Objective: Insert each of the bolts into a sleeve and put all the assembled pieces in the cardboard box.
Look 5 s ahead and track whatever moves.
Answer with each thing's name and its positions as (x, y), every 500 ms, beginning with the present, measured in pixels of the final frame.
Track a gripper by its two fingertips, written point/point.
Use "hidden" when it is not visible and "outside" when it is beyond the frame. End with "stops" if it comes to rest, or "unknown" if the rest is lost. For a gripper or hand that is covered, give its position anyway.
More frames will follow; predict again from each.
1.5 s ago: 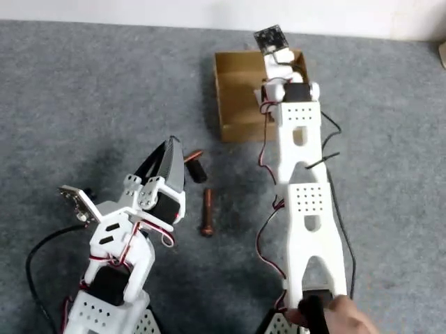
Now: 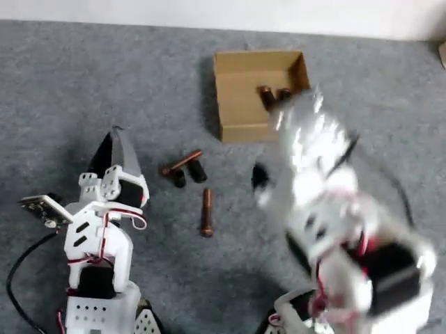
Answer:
left gripper: (112, 129)/(116, 127) (103, 127)/(107, 126) (93, 126)/(98, 125) (84, 124)/(88, 123) (73, 124)/(77, 122) (67, 123)/(71, 122) stops
right gripper: (258, 164)/(287, 143) (231, 186)/(263, 153) (203, 208)/(239, 163) (184, 214)/(218, 166) (176, 196)/(200, 159) (172, 185)/(189, 159) (175, 183)/(187, 171) (199, 187)/(209, 178) (251, 206)/(261, 198) (266, 210)/(277, 202) (271, 209)/(282, 201)

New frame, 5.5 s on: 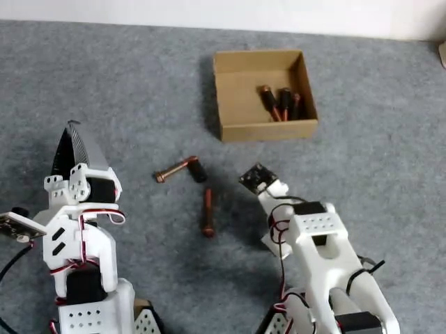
left gripper: (69, 123)/(73, 122) (69, 123)/(73, 122) (96, 125)/(102, 123) (141, 136)/(151, 135) (157, 157)/(176, 159) (164, 159)/(182, 168) (163, 160)/(179, 171) (163, 161)/(177, 174) (163, 162)/(174, 175) (164, 167)/(171, 177) (164, 168)/(169, 176)

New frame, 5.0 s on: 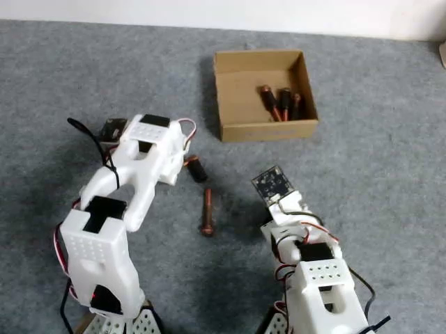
copper bolt: (176, 169) (164, 170) (157, 130) (155, 104) (179, 137) (217, 148) (217, 144) (216, 149) (214, 152) (225, 160) (231, 165)
black sleeve: (196, 170) (193, 192) (193, 192) (193, 192) (193, 192) hidden hidden hidden hidden hidden hidden
left gripper: (164, 168)/(169, 176) (153, 164)/(153, 173) (150, 124)/(155, 129) (151, 102)/(159, 104) (173, 141)/(182, 144) (212, 146)/(223, 150) (212, 142)/(225, 146) (212, 148)/(225, 150) (213, 152)/(225, 153) (223, 162)/(236, 164) (227, 167)/(241, 168)
right gripper: (272, 215)/(283, 209) (272, 215)/(283, 209) (273, 213)/(284, 208) (273, 212)/(284, 206) (258, 209)/(270, 202) (231, 201)/(243, 193) (225, 200)/(238, 192) (223, 200)/(236, 191) (228, 197)/(242, 188) (232, 195)/(246, 186) (232, 195)/(246, 186)

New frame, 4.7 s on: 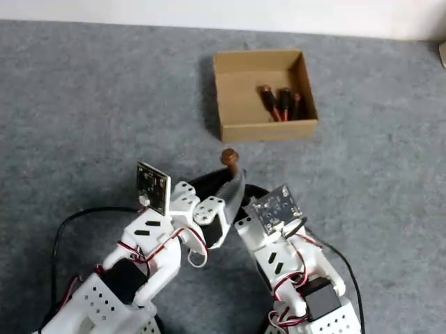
copper bolt: (233, 166) (230, 164) (227, 162) (225, 161) (224, 161) (224, 161) (229, 167) (231, 175) (227, 177) (231, 182) (232, 185)
black sleeve: (240, 191) (239, 191) (238, 191) (238, 191) (237, 191) (233, 190) (236, 189) (237, 189) (233, 189) stops
left gripper: (229, 168)/(243, 170) (226, 166)/(240, 167) (223, 163)/(237, 163) (221, 162)/(235, 163) (221, 162)/(234, 163) (221, 164)/(234, 164) (225, 164)/(240, 166) (224, 161)/(243, 164) (222, 158)/(239, 163) (223, 166)/(243, 170) (222, 170)/(247, 179)
right gripper: (233, 195)/(247, 186) (232, 195)/(245, 186) (231, 195)/(244, 187) (231, 196)/(244, 187) (230, 195)/(243, 187) (226, 194)/(239, 185) (229, 192)/(243, 180) (230, 191)/(245, 179) (226, 191)/(240, 180) stops

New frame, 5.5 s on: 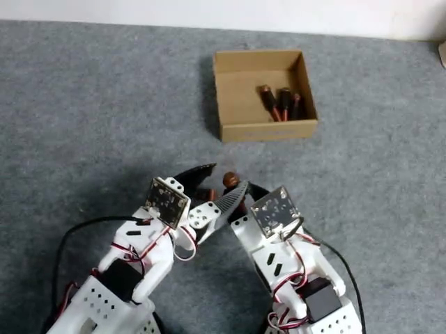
copper bolt: (236, 192) (236, 191) (238, 191) (238, 191) hidden hidden hidden (263, 111) stops
black sleeve: (236, 192) (236, 191) (238, 191) (238, 191) hidden hidden hidden (262, 110) stops
left gripper: (216, 164)/(248, 182) (176, 138)/(186, 138) (151, 159)/(157, 161) (145, 182)/(150, 183) (141, 192)/(146, 193) (138, 194)/(144, 195) (136, 196)/(141, 197) (135, 196)/(141, 198) (135, 196)/(141, 198) (117, 192)/(123, 193) (112, 190)/(118, 190)
right gripper: (228, 193)/(242, 184) (226, 189)/(241, 181) (228, 189)/(243, 181) (228, 189)/(243, 181) (237, 172)/(251, 164) (251, 143)/(264, 136) (265, 114)/(277, 109) (266, 109)/(286, 100) (283, 80)/(309, 70) (222, 154)/(250, 131) (196, 213)/(221, 182)

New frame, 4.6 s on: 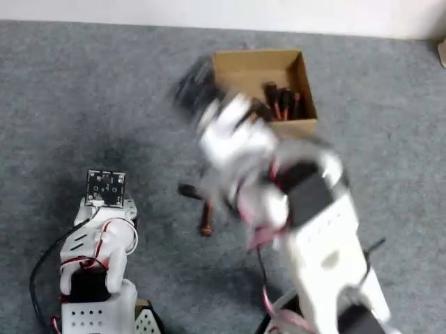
copper bolt: (209, 213) (209, 213) hidden hidden (209, 213) (210, 213) (210, 213) (210, 213) (210, 213) (213, 212) (220, 211)
left gripper: (113, 191)/(118, 191) (111, 189)/(118, 190) (108, 188)/(116, 189) (105, 187)/(114, 187) (105, 187)/(114, 187) (105, 187)/(114, 187) (121, 179)/(132, 184) (152, 180)/(166, 187) (177, 190)/(195, 194) (194, 201)/(214, 202) (210, 202)/(224, 203)
right gripper: (206, 174)/(234, 148) (193, 223)/(217, 191) (190, 215)/(208, 185) (187, 207)/(198, 179) (189, 200)/(195, 183) (194, 195)/(200, 183) (246, 187)/(255, 179) (286, 200)/(297, 193) (297, 210)/(308, 203) (294, 217)/(306, 211) (291, 221)/(303, 215)

